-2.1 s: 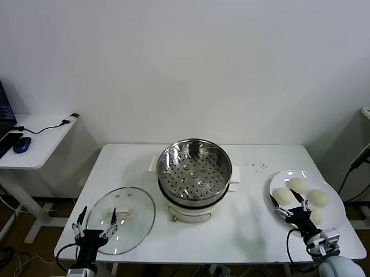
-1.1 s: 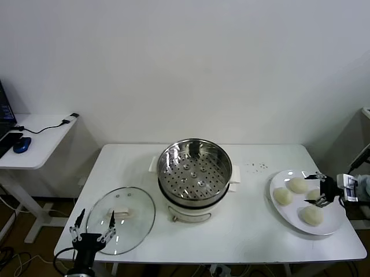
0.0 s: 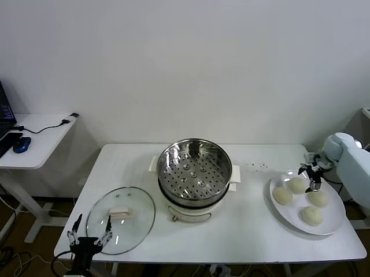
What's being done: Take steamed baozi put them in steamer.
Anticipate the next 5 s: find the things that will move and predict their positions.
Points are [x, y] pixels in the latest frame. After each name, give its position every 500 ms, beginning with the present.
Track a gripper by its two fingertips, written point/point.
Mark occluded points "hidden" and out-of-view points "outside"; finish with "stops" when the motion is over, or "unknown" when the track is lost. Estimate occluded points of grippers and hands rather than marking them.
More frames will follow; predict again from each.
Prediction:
white baozi: [298, 185] [296, 185] [295, 185] [294, 178] [268, 141] [220, 131] [194, 150] [193, 160] stops
robot's left gripper: [75, 227]/[102, 227] [75, 228]/[103, 228] [75, 229]/[102, 230] [74, 232]/[102, 232] [72, 233]/[100, 233] [71, 233]/[99, 233] [70, 235]/[99, 235] [71, 236]/[99, 236] [71, 234]/[100, 234] [71, 234]/[100, 234] [72, 237]/[100, 237]
robot's right gripper: [295, 181]/[301, 200] [292, 184]/[297, 200] [292, 186]/[296, 199] [286, 174]/[292, 187] [245, 133]/[256, 143] [196, 138]/[211, 142] [183, 160]/[198, 161] [178, 166]/[198, 166] [188, 147]/[209, 152] [240, 138]/[252, 156] [275, 179]/[281, 198]

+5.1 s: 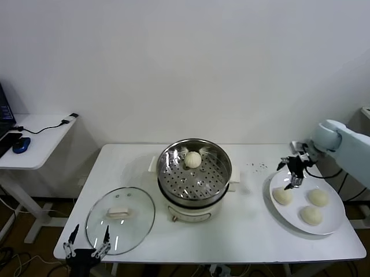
white baozi: [283, 196] [282, 196] [281, 196] [275, 179] [265, 150] [215, 140] [183, 156] [176, 171] [174, 174] stops
robot's right gripper: [278, 183]/[284, 202] [279, 192]/[285, 211] [278, 197]/[282, 211] [279, 191]/[282, 204] [253, 147]/[256, 159] [200, 139]/[203, 151] [177, 161]/[179, 173] [172, 172]/[175, 187] [176, 163]/[180, 181] [222, 149]/[227, 168] [271, 179]/[278, 200]

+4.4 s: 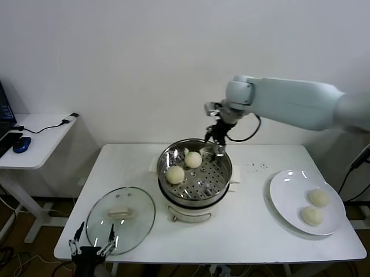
white baozi: [312, 215] [312, 215] [312, 215] [311, 215] [311, 215] [296, 202] [257, 170] [223, 149] [208, 173] [196, 191] [197, 190]
robot's left gripper: [77, 234]/[106, 235] [77, 236]/[106, 238] [79, 237]/[107, 239] [78, 239]/[106, 241] [78, 240]/[106, 241] [80, 240]/[108, 242] [82, 239]/[110, 241] stops
robot's right gripper: [211, 148]/[216, 168] [263, 171]/[270, 192] [295, 202]/[304, 223] [305, 211]/[315, 233] [307, 217]/[313, 231] [300, 207]/[308, 220] [255, 156]/[268, 164] [202, 153]/[216, 156] [185, 182]/[200, 183] [182, 197]/[200, 197] [181, 187]/[204, 188]

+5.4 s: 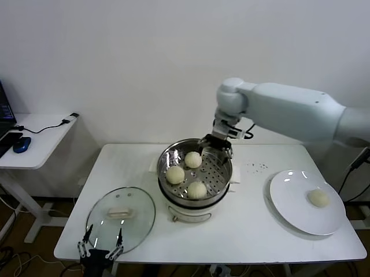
white baozi: [318, 198] [318, 198] [318, 198] [318, 198] [317, 197] [317, 197] [290, 172] [263, 147] [226, 141] [216, 158] [211, 169]
robot's left gripper: [86, 237]/[113, 240] [85, 239]/[113, 241] [83, 243]/[111, 245] [81, 247]/[110, 248] [81, 246]/[109, 248] [80, 246]/[109, 248] [80, 246]/[109, 248] [87, 244]/[115, 247] [92, 241]/[120, 245] stops
robot's right gripper: [199, 158]/[219, 170] [257, 158]/[266, 177] [300, 185]/[307, 205] [312, 192]/[318, 212] [312, 195]/[318, 214] [313, 199]/[318, 213] [310, 192]/[314, 204] [267, 149]/[270, 161] [221, 144]/[224, 156] [207, 160]/[211, 172] [206, 171]/[210, 184]

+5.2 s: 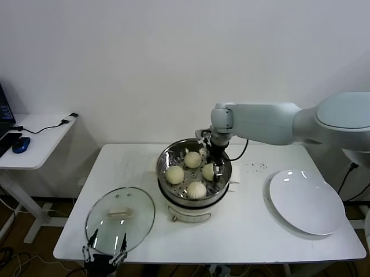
glass lid with white handle: [121, 220] [121, 220] [121, 220] [121, 220] [121, 220] [121, 220] [121, 220] [121, 220] [120, 220] [117, 217] [105, 208]
robot's left gripper: [91, 241]/[118, 245] [90, 241]/[118, 245] [86, 241]/[114, 244] [81, 235]/[109, 238] [72, 228]/[101, 234] [89, 213]/[101, 229] [106, 219]/[111, 235] [107, 213]/[112, 227] [107, 203]/[112, 216] [106, 204]/[109, 209] [94, 200]/[95, 201]
robot's right gripper: [206, 170]/[211, 186] [205, 163]/[211, 180] [204, 143]/[208, 163] [210, 128]/[202, 147] [229, 138]/[214, 151] [258, 166]/[239, 174] [274, 182]/[254, 187] [280, 190]/[260, 196] [279, 196]/[259, 201] [279, 198]/[260, 204] [282, 197]/[263, 203]

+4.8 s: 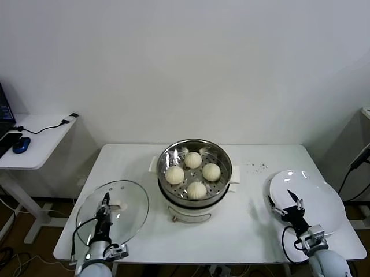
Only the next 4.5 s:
glass lid with white handle: [113, 214] [93, 199] [124, 178] [157, 162] [186, 165] [194, 168] stops
robot's left gripper: [102, 204]/[103, 205] [80, 187]/[81, 188] [94, 156]/[95, 158] [142, 145]/[142, 147] [175, 149]/[175, 151] [184, 152]/[184, 154] [185, 154]/[185, 156] [185, 155]/[185, 157] [184, 152]/[185, 163] [172, 152]/[177, 169]
robot's right gripper: [280, 198]/[261, 204] [283, 195]/[264, 201] [283, 187]/[264, 193] [289, 185]/[269, 191] [292, 185]/[271, 190] [292, 184]/[272, 190] [292, 184]/[272, 190] [292, 184]/[272, 189] [293, 184]/[273, 189] [296, 184]/[275, 189]

